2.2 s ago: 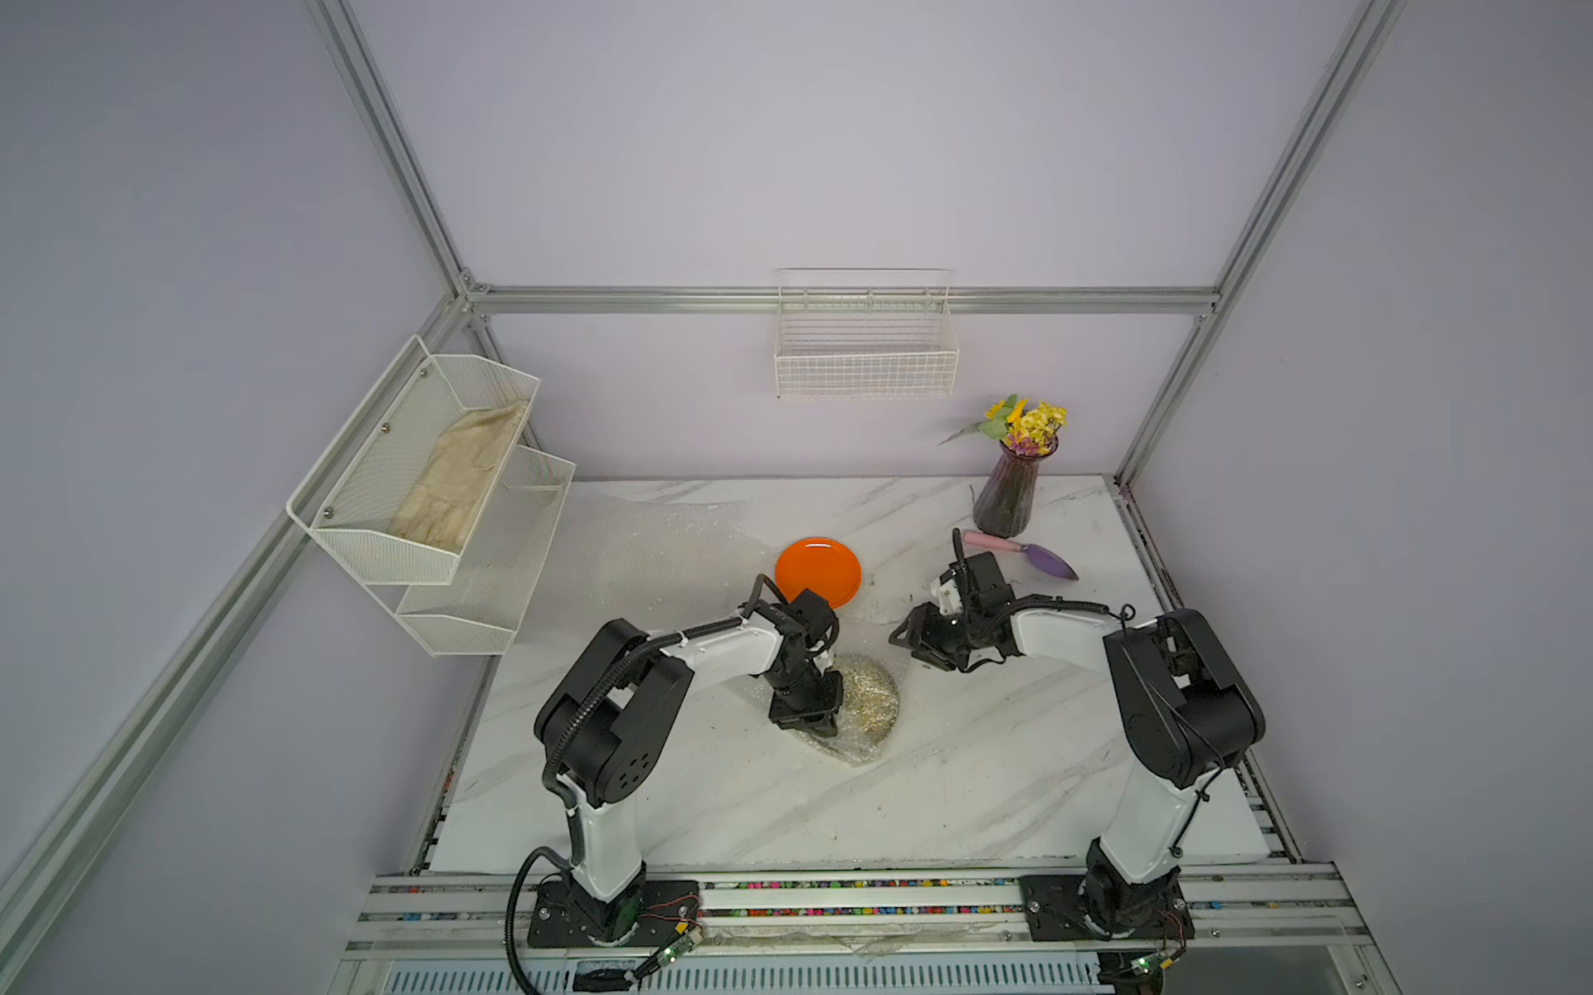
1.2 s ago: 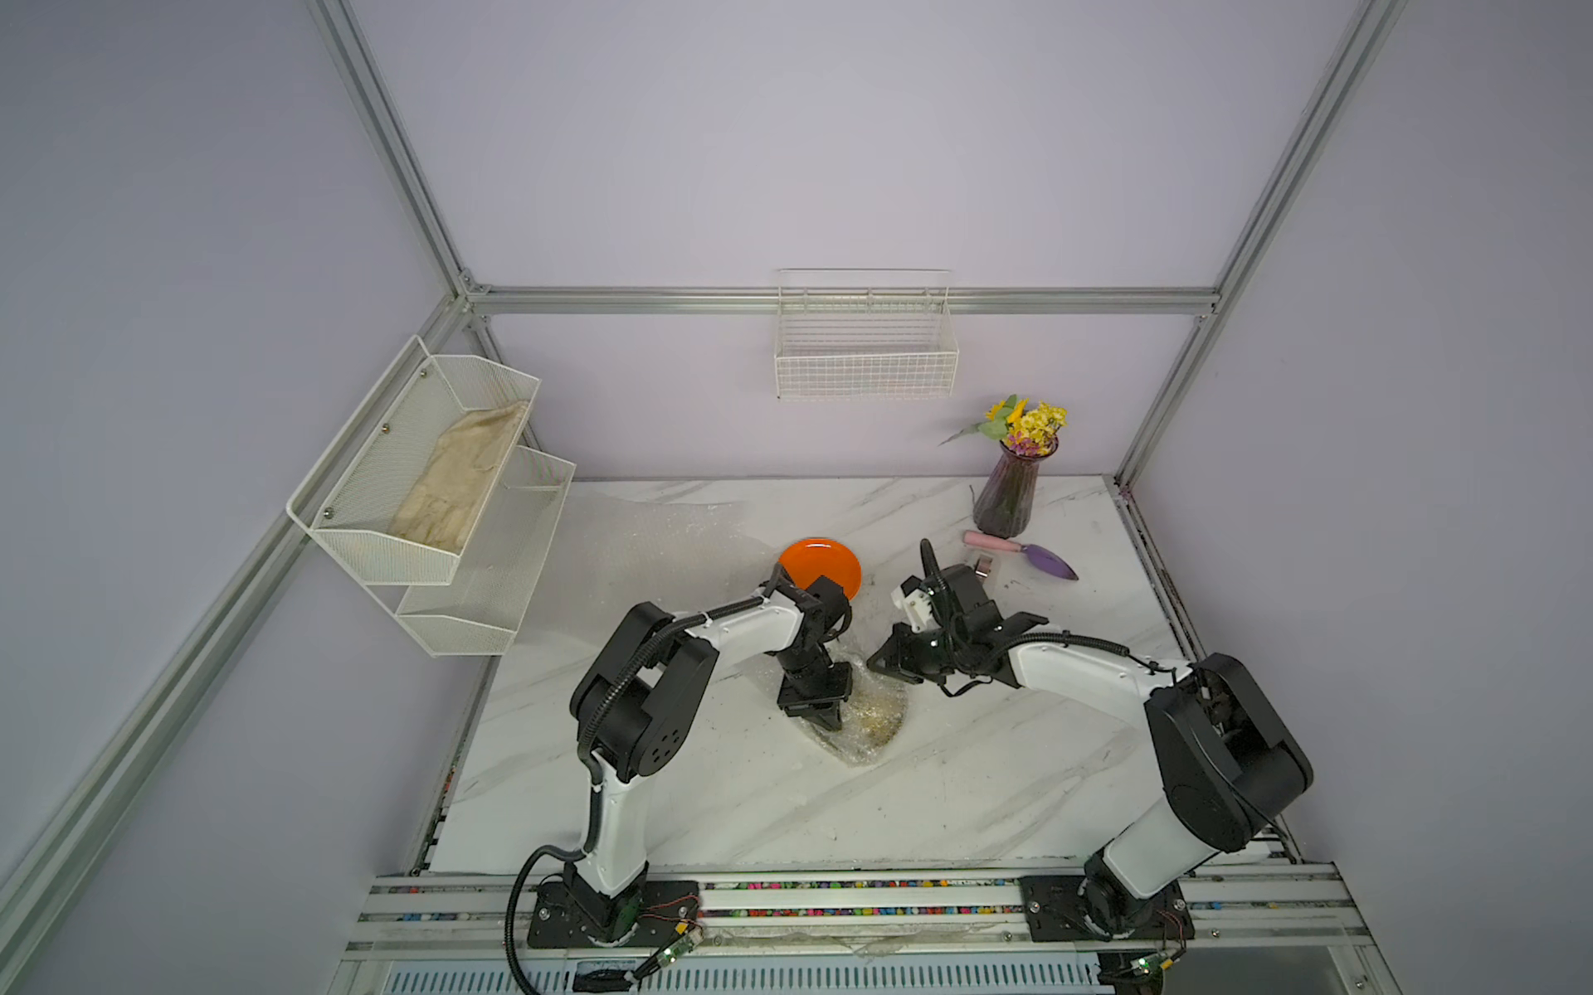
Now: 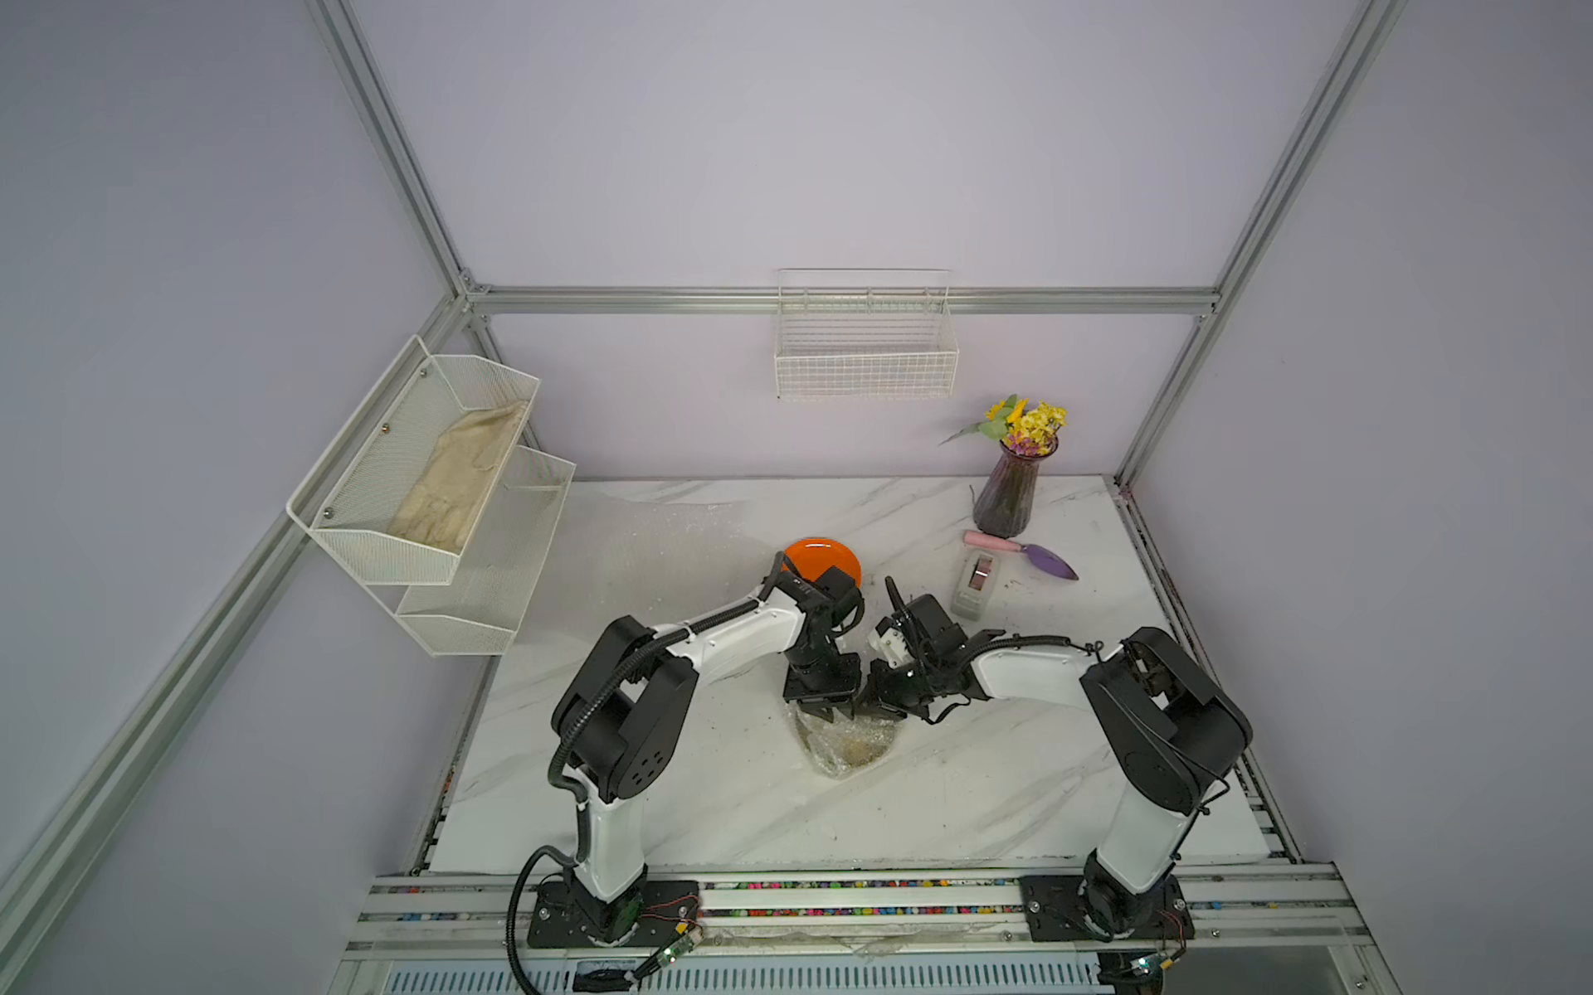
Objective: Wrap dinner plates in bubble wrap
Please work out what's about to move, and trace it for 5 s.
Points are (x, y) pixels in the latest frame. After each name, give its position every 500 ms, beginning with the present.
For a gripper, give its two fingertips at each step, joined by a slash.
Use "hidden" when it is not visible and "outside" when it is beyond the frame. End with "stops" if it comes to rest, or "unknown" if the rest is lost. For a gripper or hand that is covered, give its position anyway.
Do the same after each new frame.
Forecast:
robot's left gripper: (837, 718)/(853, 716) (831, 733)/(834, 733) (822, 737)/(824, 737) (822, 740)/(823, 740) (822, 741)/(824, 740) (822, 740)/(824, 740) (823, 739)/(824, 739) (814, 723)/(819, 723) (847, 660)/(864, 659) (806, 735)/(819, 734) (808, 743)/(820, 742)
robot's right gripper: (853, 712)/(853, 712) (859, 719)/(861, 720) (843, 727)/(853, 732) (866, 612)/(884, 627) (854, 610)/(857, 614) (866, 603)/(866, 603) (847, 722)/(847, 722) (842, 735)/(842, 735) (843, 736)/(843, 736) (848, 741)/(848, 741) (843, 709)/(843, 709)

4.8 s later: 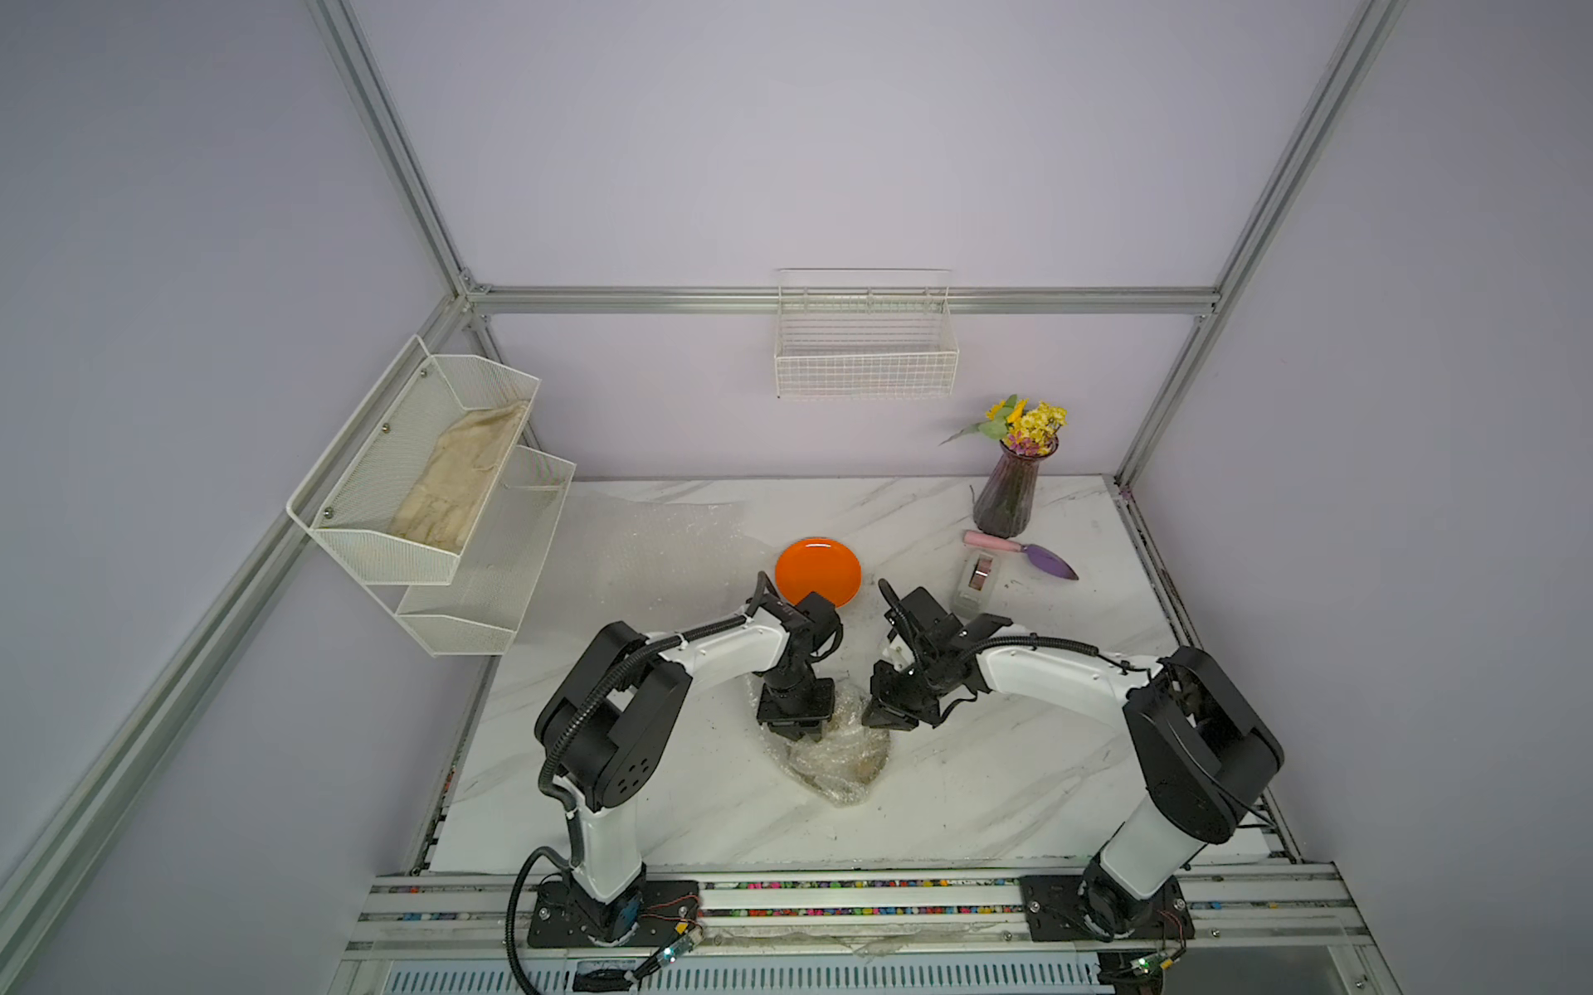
patterned dinner plate: (841, 739) (841, 739) (844, 741) (844, 741) (833, 738) (824, 726) (816, 711) (822, 710) (827, 709) (832, 722) (839, 727)
robot's left gripper: (808, 743)/(819, 742) (811, 743)/(823, 743) (822, 785)/(836, 784) (730, 709)/(776, 698) (750, 691)/(750, 691) (835, 642)/(835, 642) (832, 715)/(832, 715) (825, 729)/(825, 729) (825, 728)/(825, 728) (839, 745)/(842, 745) (846, 749)/(851, 748)
robot's right gripper: (862, 722)/(868, 724) (846, 744)/(846, 744) (850, 746)/(850, 746) (850, 745)/(850, 745) (846, 744)/(846, 744) (828, 716)/(828, 716) (832, 715)/(832, 715) (836, 710)/(836, 710) (848, 681)/(848, 681) (847, 699)/(847, 699) (851, 708)/(851, 708)

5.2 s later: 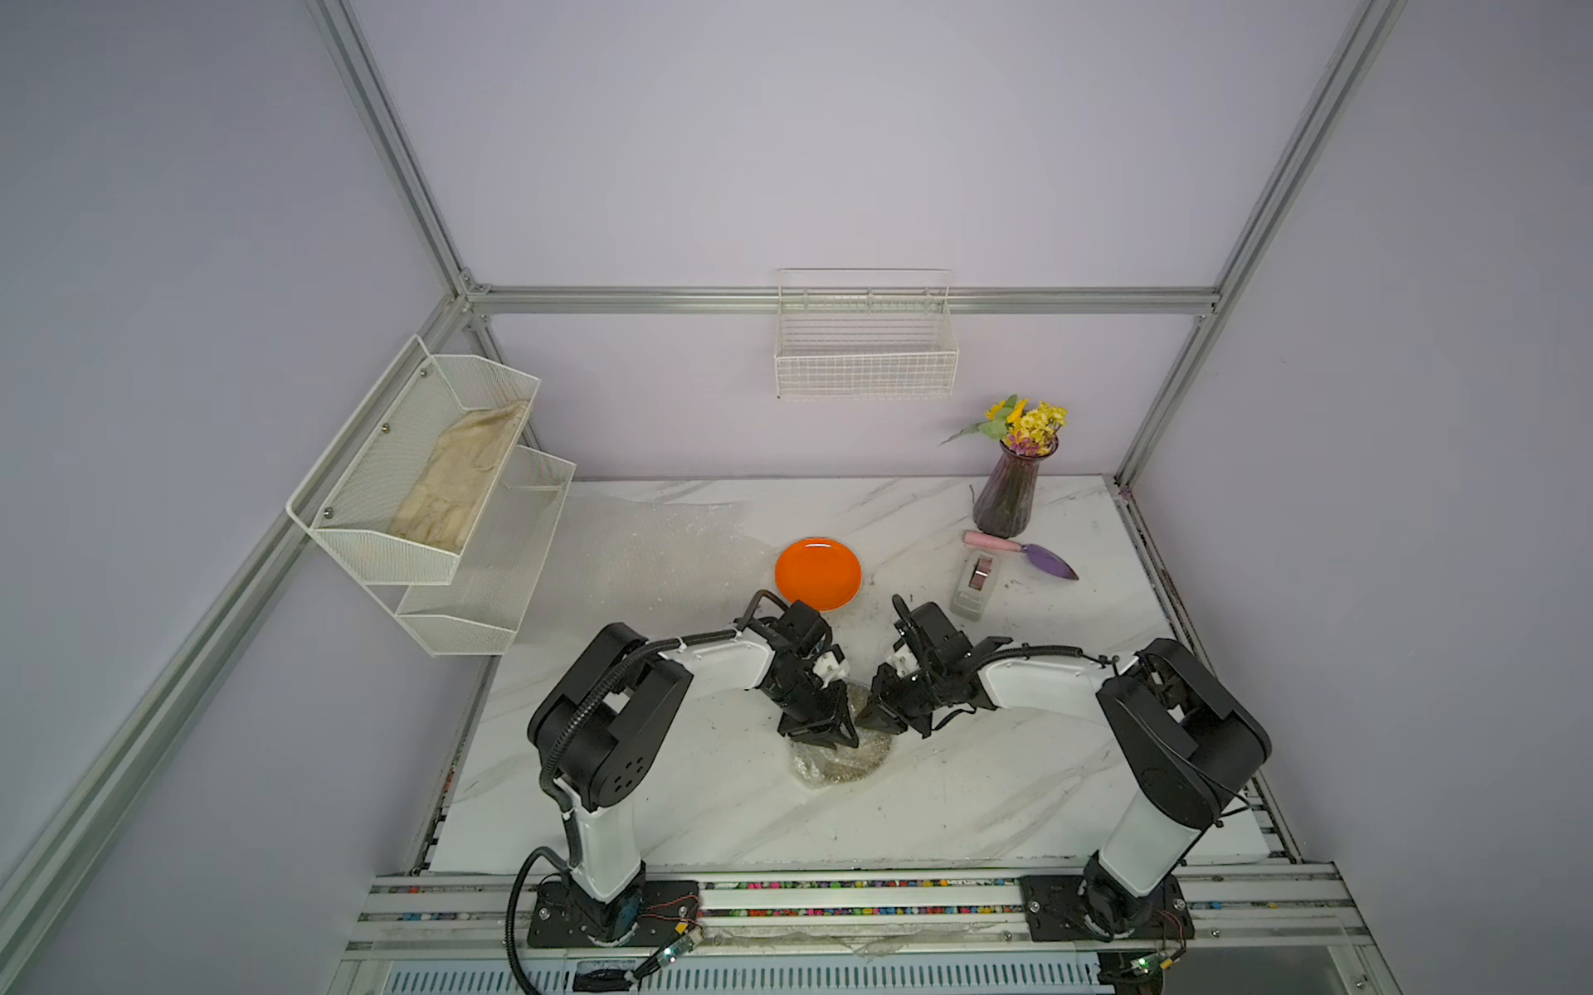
robot's left gripper: (846, 750)/(855, 748) (826, 692)/(846, 689) (848, 734)/(853, 733) (847, 735)/(852, 734) (828, 744)/(838, 742) (829, 746)/(839, 744) (829, 740)/(841, 738) (837, 762)/(846, 761) (798, 723)/(813, 723) (848, 728)/(855, 727) (831, 767)/(835, 766)
robot's right gripper: (858, 724)/(858, 724) (864, 724)/(864, 724) (872, 721)/(872, 721) (862, 771)/(862, 771) (865, 717)/(865, 717) (853, 704)/(853, 704) (873, 730)/(873, 730) (875, 731)/(875, 731) (862, 744)/(862, 744) stops

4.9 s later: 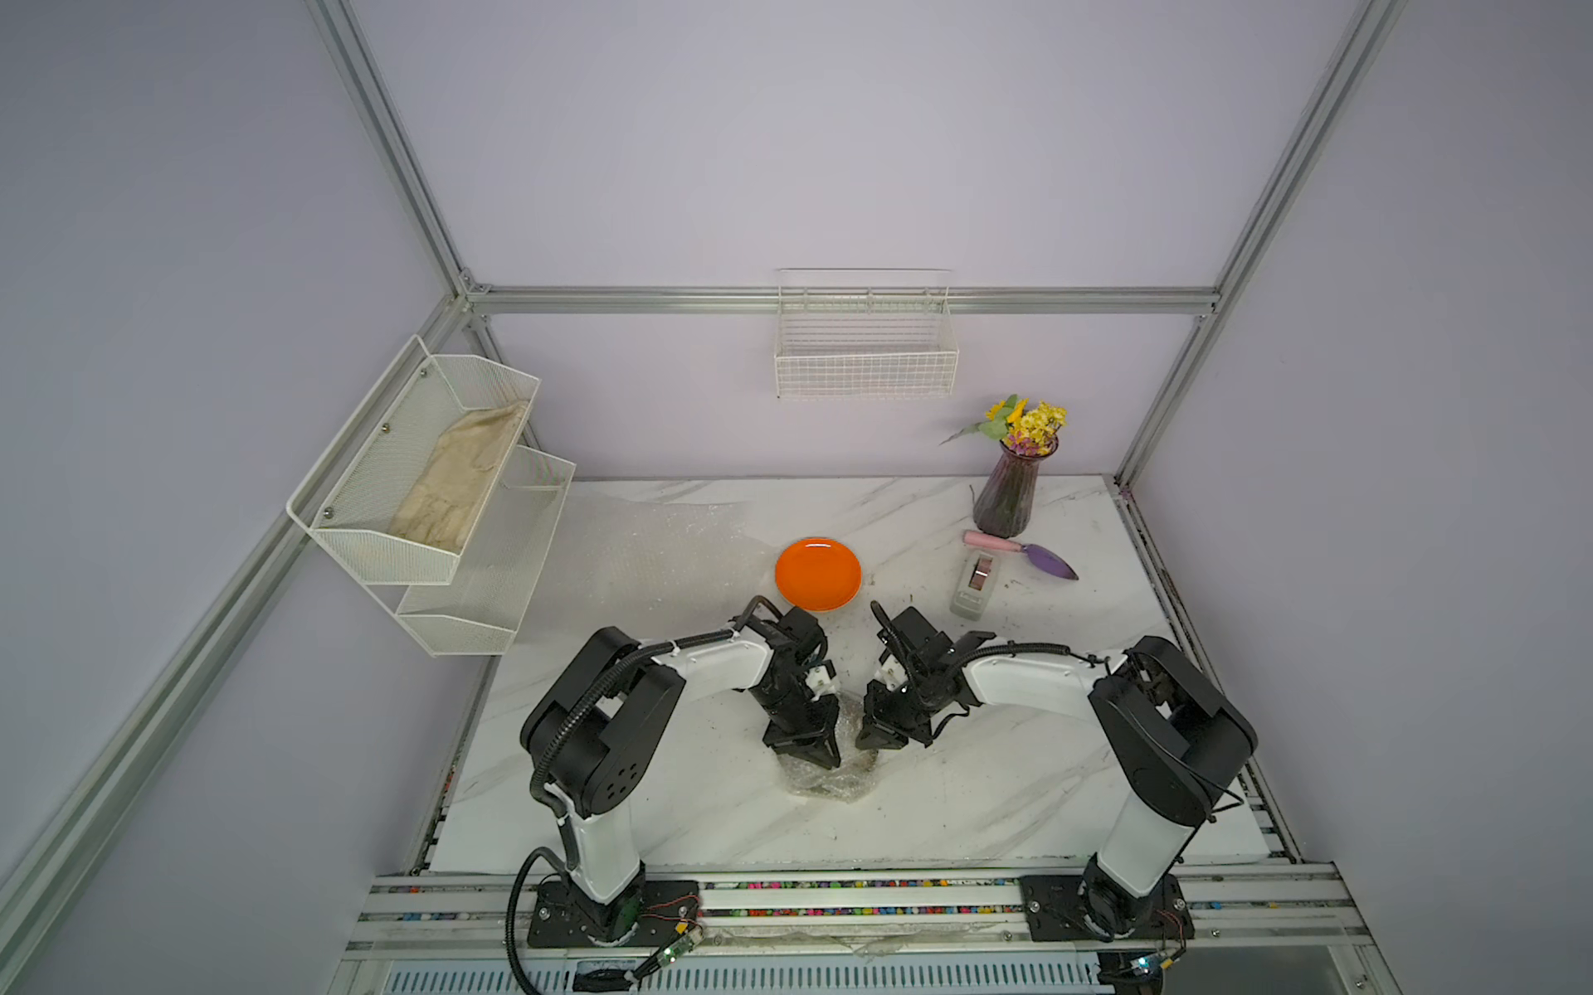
robot's right gripper: (861, 743)/(861, 743) (936, 610)/(948, 622) (984, 581)/(988, 592) (990, 575)/(996, 588) (973, 584)/(978, 596) (969, 585)/(970, 589) (964, 590)/(964, 590) (947, 655)/(947, 655) (939, 676)/(939, 676) (963, 635)/(971, 659) (963, 608)/(970, 624)

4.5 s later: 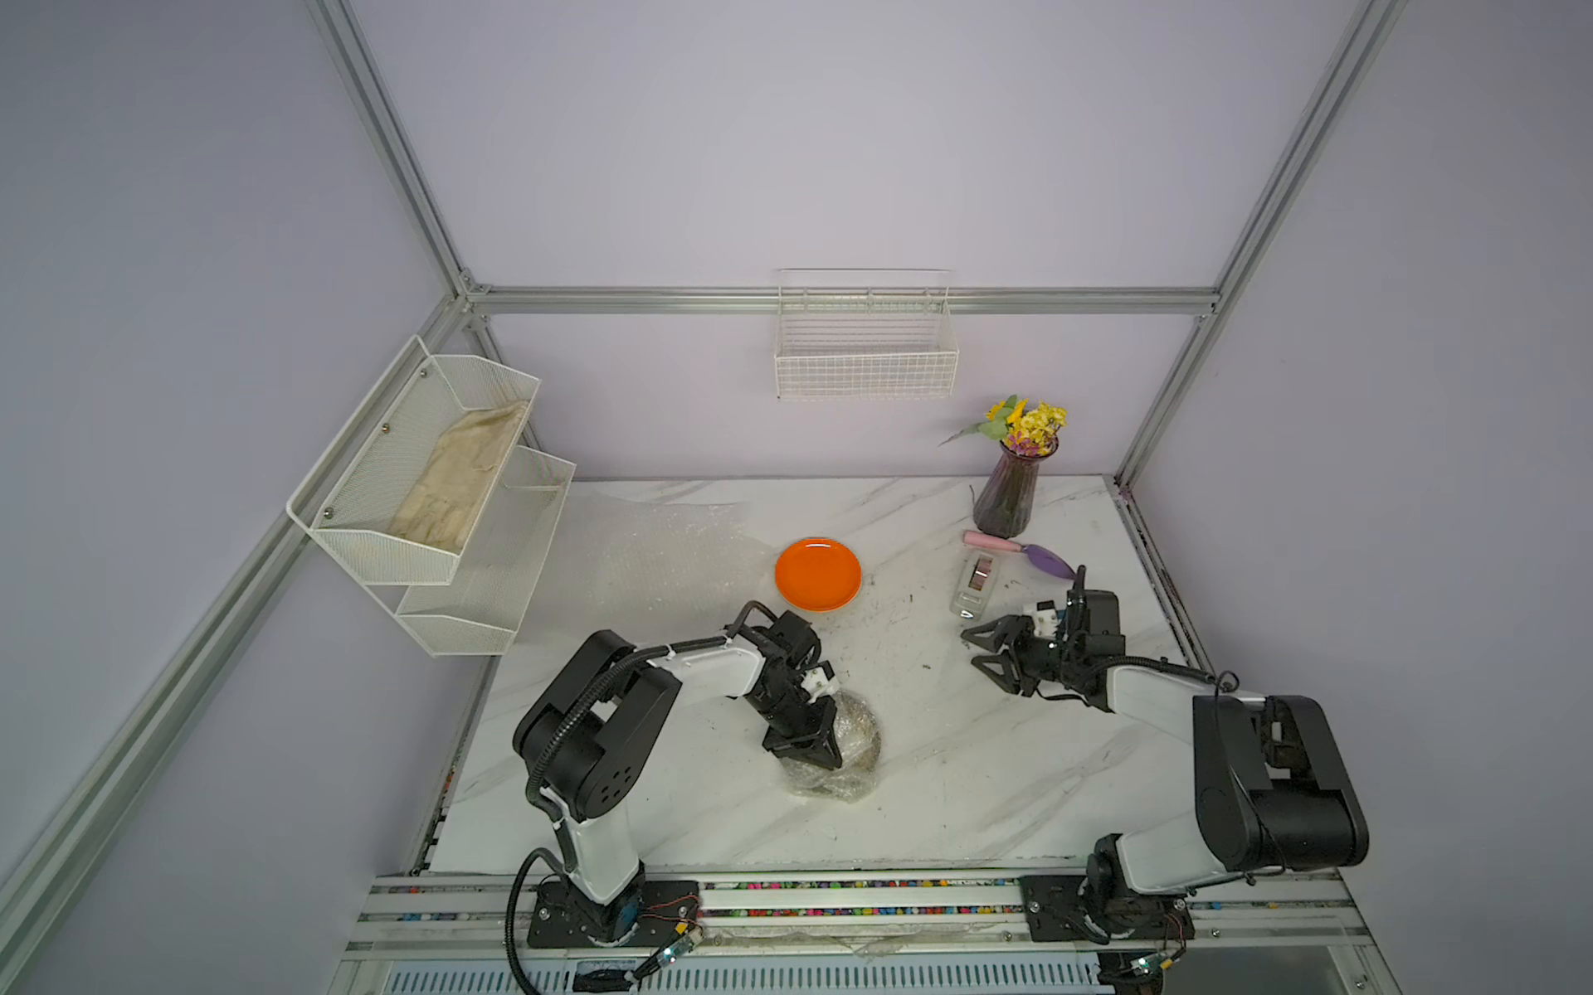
robot's right gripper: (963, 635)/(971, 659) (963, 608)/(970, 624) (963, 617)/(964, 617) (967, 641)/(967, 641) (962, 629)/(962, 629) (920, 683)/(920, 683) (857, 760)/(857, 760) (859, 724)/(859, 724) (849, 709)/(849, 709) (867, 710)/(874, 711) (866, 691)/(867, 691)

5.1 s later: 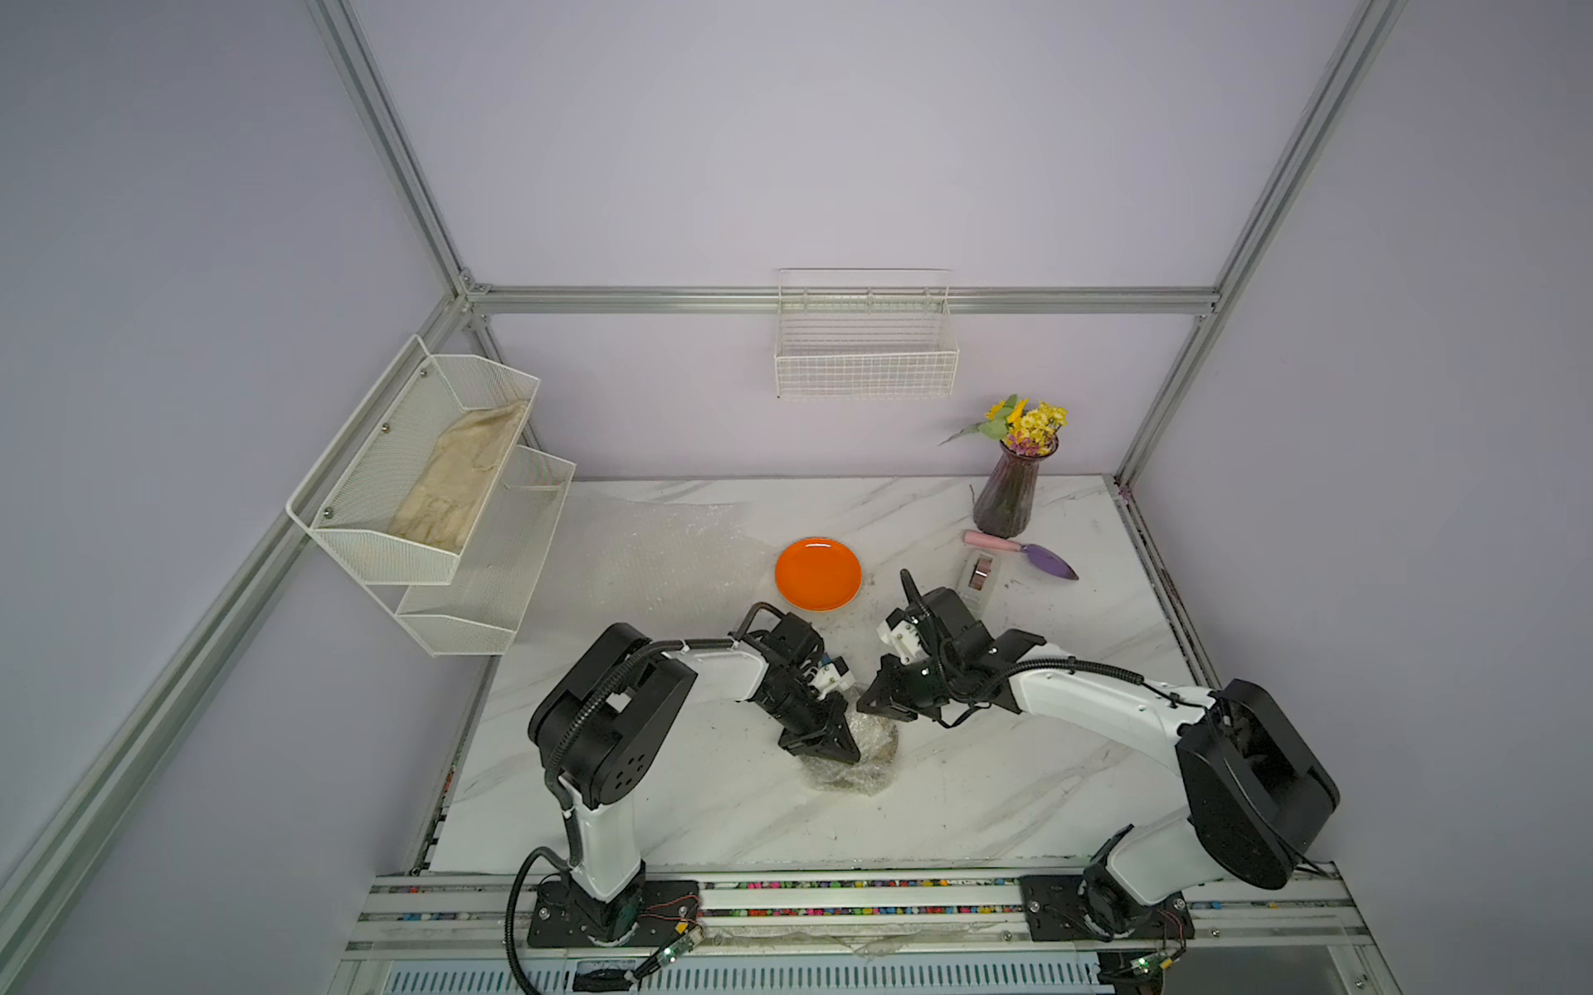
robot's left gripper: (854, 761)/(857, 761) (855, 761)/(857, 761) (856, 762)/(859, 761) (857, 762)/(859, 761) (857, 762)/(860, 761) (857, 759)/(861, 758) (847, 739)/(853, 738) (853, 745)/(857, 744) (853, 747)/(857, 746) (860, 712)/(865, 711) (860, 733)/(862, 732)
robot's right gripper: (859, 708)/(859, 708) (867, 727)/(867, 727) (878, 763)/(878, 763) (896, 772)/(896, 772) (899, 727)/(909, 736) (893, 729)/(894, 730) (895, 734)/(895, 735) (885, 698)/(886, 698) (869, 720)/(869, 720) (870, 720)/(870, 720) (886, 698)/(886, 698)

